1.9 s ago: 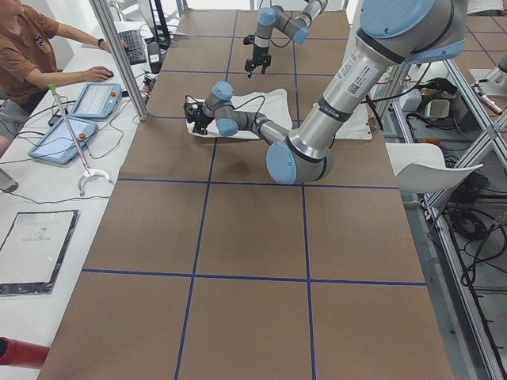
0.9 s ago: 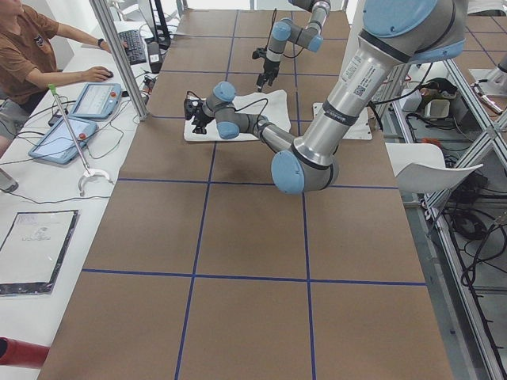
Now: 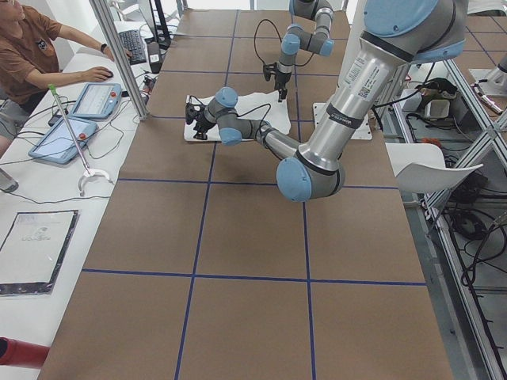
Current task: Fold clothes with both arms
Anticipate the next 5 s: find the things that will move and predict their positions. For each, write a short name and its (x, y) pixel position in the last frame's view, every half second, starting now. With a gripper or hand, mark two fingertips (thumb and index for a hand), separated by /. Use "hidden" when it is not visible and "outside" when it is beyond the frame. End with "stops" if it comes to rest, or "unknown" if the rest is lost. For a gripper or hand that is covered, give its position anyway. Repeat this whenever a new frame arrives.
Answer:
hand on the right: (116, 60)/(131, 55) (114, 58)/(127, 54) (112, 55)/(122, 52) (111, 53)/(119, 51) (111, 53)/(119, 51) (112, 53)/(121, 50) (116, 51)/(128, 48) (118, 50)/(133, 47) (118, 52)/(132, 48) (116, 53)/(129, 50) (113, 55)/(124, 53)
robot's left gripper: (195, 138)/(195, 130) (195, 138)/(195, 130) (195, 138)/(195, 130) (195, 138)/(195, 130) (195, 138)/(195, 130) (195, 138)/(195, 130) (195, 137)/(195, 129) (196, 136)/(195, 128) (198, 132)/(198, 124) (234, 130)/(232, 121) (271, 131)/(267, 122)
robot's right gripper: (280, 103)/(276, 91) (280, 101)/(276, 88) (280, 93)/(275, 81) (279, 93)/(279, 81) (273, 100)/(284, 95) (275, 103)/(287, 99) (273, 102)/(282, 99) (276, 101)/(279, 100) (278, 98)/(279, 98) (282, 98)/(283, 98) (284, 96)/(285, 96)

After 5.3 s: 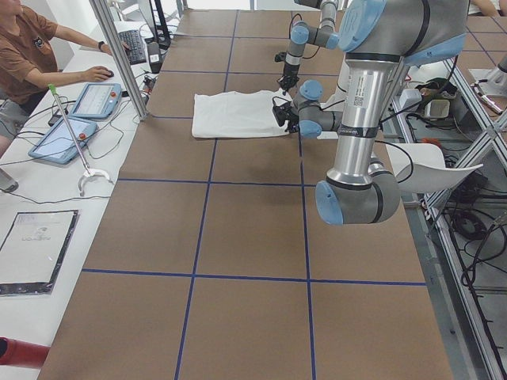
white garment: (242, 115) (242, 115) (242, 115) (242, 115) (242, 115) (244, 114) (254, 112) (248, 112) (242, 113) (236, 113) (231, 111)
hand on the right: (112, 55)/(120, 54) (112, 55)/(120, 53) (112, 55)/(120, 53) (114, 54)/(127, 50) (115, 54)/(129, 49) (113, 55)/(123, 52) (116, 55)/(131, 50) (115, 55)/(131, 50) (115, 55)/(130, 49) (116, 53)/(131, 47) (118, 48)/(133, 42)
robot's left gripper: (284, 131)/(281, 122) (290, 130)/(286, 122) (291, 132)/(287, 123) (295, 133)/(291, 125) (294, 130)/(294, 129) (294, 126)/(293, 125) (304, 113)/(304, 113) (289, 106)/(289, 105) (253, 115)/(252, 114) (229, 122)/(229, 121) (217, 127)/(217, 126)
robot's right gripper: (284, 96)/(285, 95) (284, 96)/(285, 95) (284, 96)/(285, 95) (284, 95)/(285, 95) (284, 95)/(286, 95) (285, 95)/(286, 94) (292, 84)/(293, 83) (282, 75)/(283, 75) (257, 78)/(258, 78) (236, 83)/(237, 83) (220, 89)/(221, 89)

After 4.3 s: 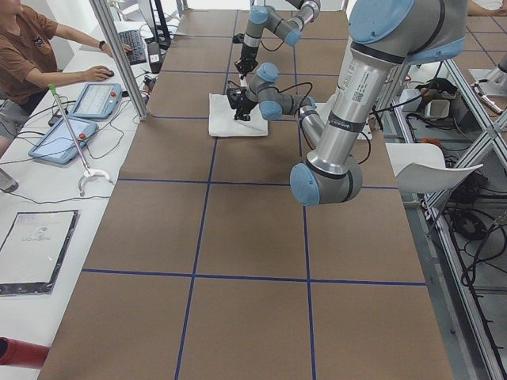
white garment: (238, 113) (233, 112) (227, 110) (223, 109) stops
hand on the right: (115, 55)/(130, 49) (117, 50)/(132, 44) (120, 45)/(134, 39) (122, 40)/(136, 35) stops
robot's left gripper: (236, 119)/(236, 118) (221, 125)/(221, 125) (209, 129)/(209, 126) (196, 129)/(195, 124) (198, 136)/(198, 130) (195, 150)/(197, 144) (183, 182)/(189, 175) (177, 223)/(187, 213) (175, 254)/(191, 237) (189, 266)/(205, 242) (200, 266)/(214, 241)
robot's right gripper: (243, 80)/(245, 80) (226, 88)/(227, 87) (208, 89)/(210, 89) (193, 80)/(200, 77) (189, 70)/(201, 65) (204, 51)/(211, 45) (219, 28)/(222, 21) (232, 15)/(233, 8) (241, 11)/(241, 4) (248, 11)/(247, 4) (250, 12)/(249, 4)

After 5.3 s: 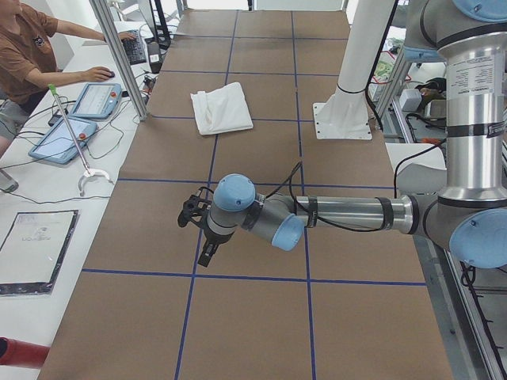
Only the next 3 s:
hand on the left: (106, 70)/(113, 74) (94, 62)/(99, 60) (86, 57)/(88, 51) outside outside outside (82, 53)/(87, 55)
hand on the right: (122, 40)/(136, 36) (114, 44)/(125, 42) (103, 49)/(111, 48) (84, 54)/(90, 52) (81, 55)/(87, 52) (78, 56)/(83, 54) (52, 66)/(48, 68)

